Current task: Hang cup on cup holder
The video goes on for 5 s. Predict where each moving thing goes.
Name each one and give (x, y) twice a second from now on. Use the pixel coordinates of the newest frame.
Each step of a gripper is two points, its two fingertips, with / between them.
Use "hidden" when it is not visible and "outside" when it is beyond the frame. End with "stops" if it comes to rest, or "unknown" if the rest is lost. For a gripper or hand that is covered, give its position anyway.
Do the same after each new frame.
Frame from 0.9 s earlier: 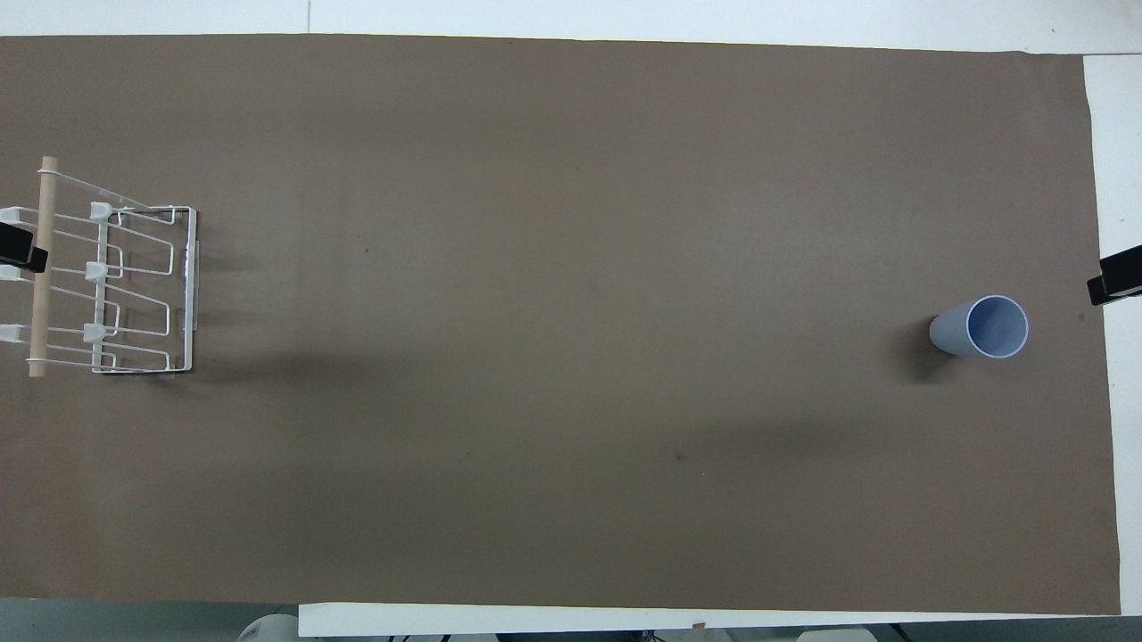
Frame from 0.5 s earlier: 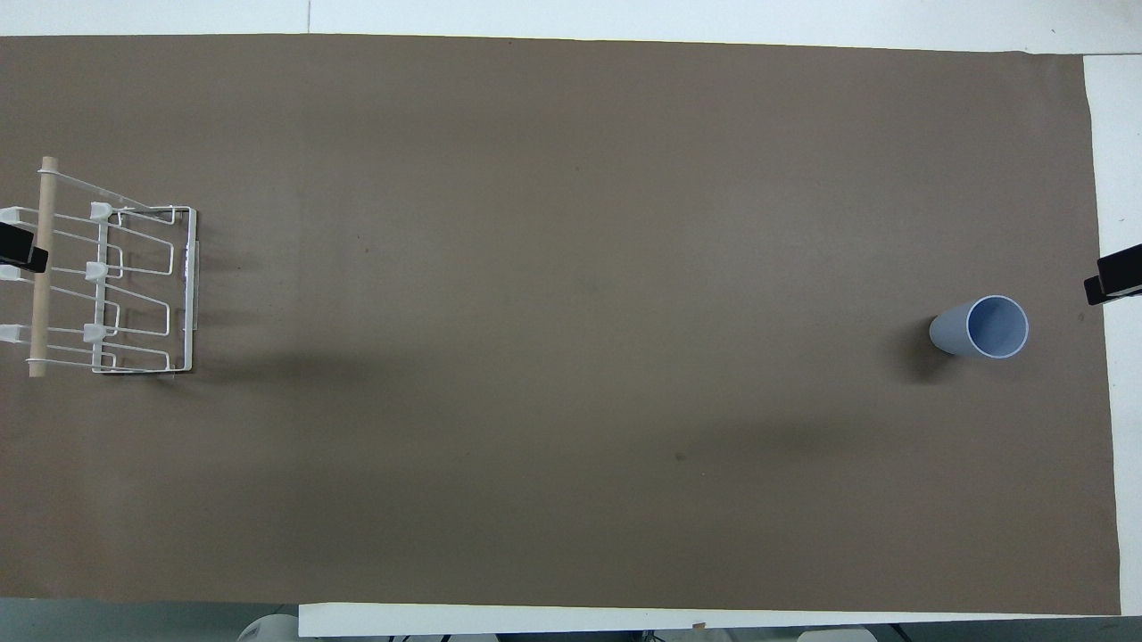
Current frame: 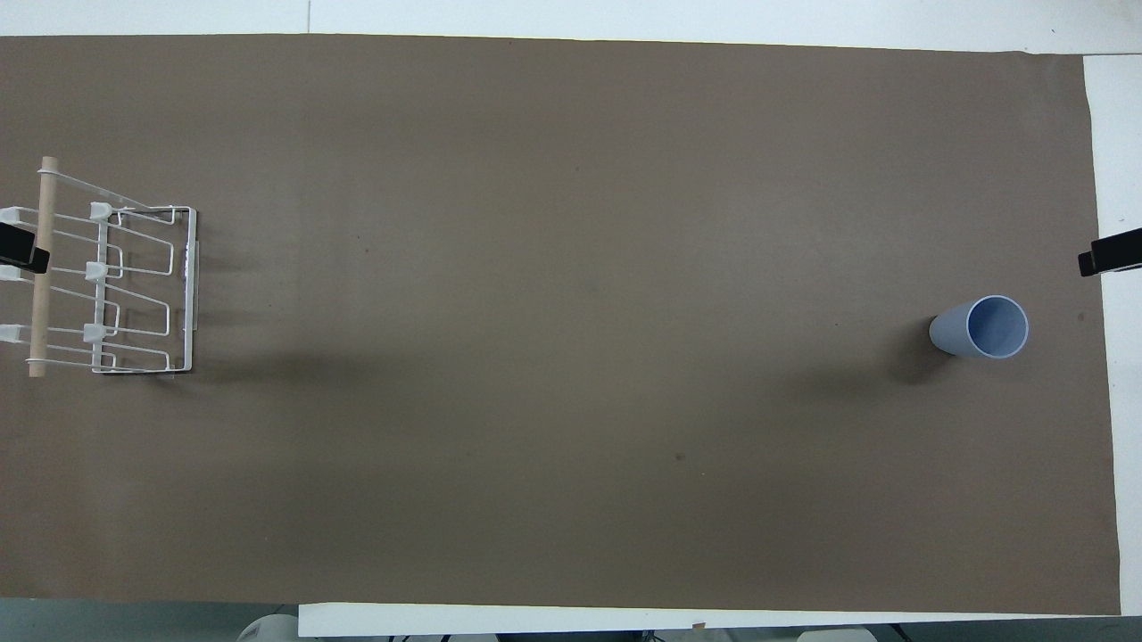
blue plastic cup: (980, 328) (980, 328) (980, 328) (973, 323) (898, 298) (709, 262) (557, 262) (512, 271) (504, 274) (400, 282) hidden
robot's left gripper: (34, 261)/outside (33, 260)/outside (34, 260)/outside (40, 261)/outside (134, 270)/(47, 312) (310, 239)/(275, 324) (387, 208)/(396, 300) (490, 244)/(497, 328) (501, 253)/(506, 317) (341, 252)/(338, 313) (158, 214)/(142, 276)
robot's right gripper: outside/(1084, 265) (1053, 297)/(992, 307) (1028, 305)/(983, 315) (999, 315)/(993, 317) (947, 294)/(945, 294) (740, 265)/(739, 264) (587, 283)/(585, 281) (537, 289)/(535, 287) (549, 284)/(539, 274) (803, 221)/(747, 197) (1116, 260)/(1014, 250)

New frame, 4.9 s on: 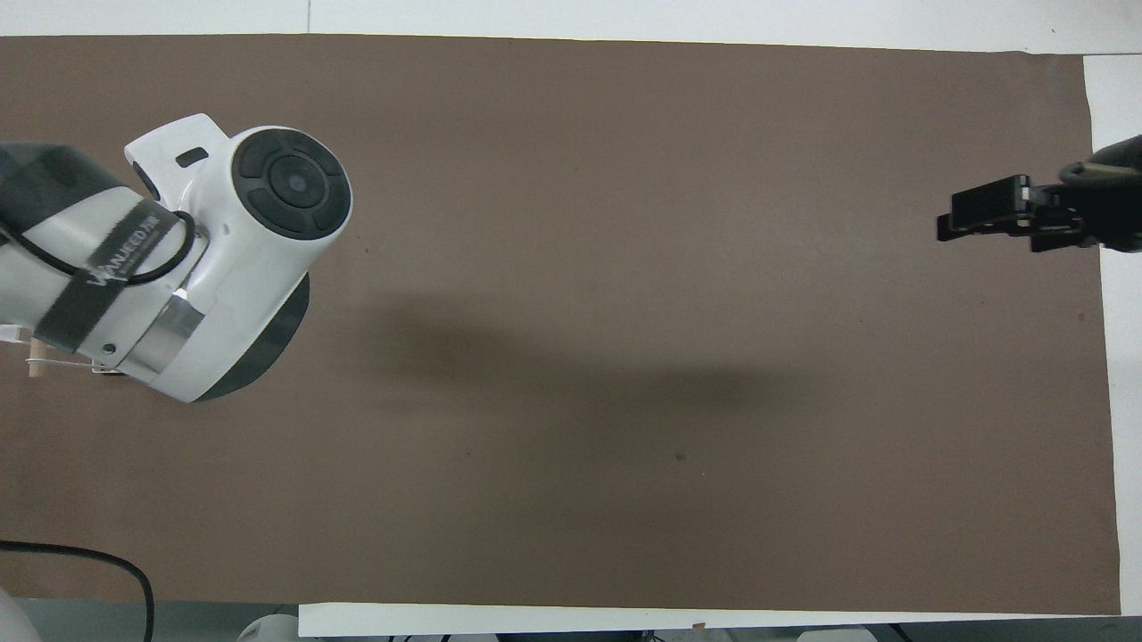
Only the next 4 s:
blue plastic cup: hidden (84, 194) (52, 183) (83, 192) hidden hidden (130, 226) stops
robot's left gripper: (174, 220)/(160, 282) (71, 163)/(47, 224) (27, 151)/(9, 213) (65, 163)/(46, 218) (74, 123)/(44, 194) (17, 150)/outside (29, 199)/outside (78, 248)/outside (83, 264)/outside
robot's right gripper: (1085, 252)/(988, 242) (1132, 267)/(1025, 264) (1139, 275)/(1028, 277) outside/(1046, 279) outside/(1042, 282) outside/(1036, 295) stops

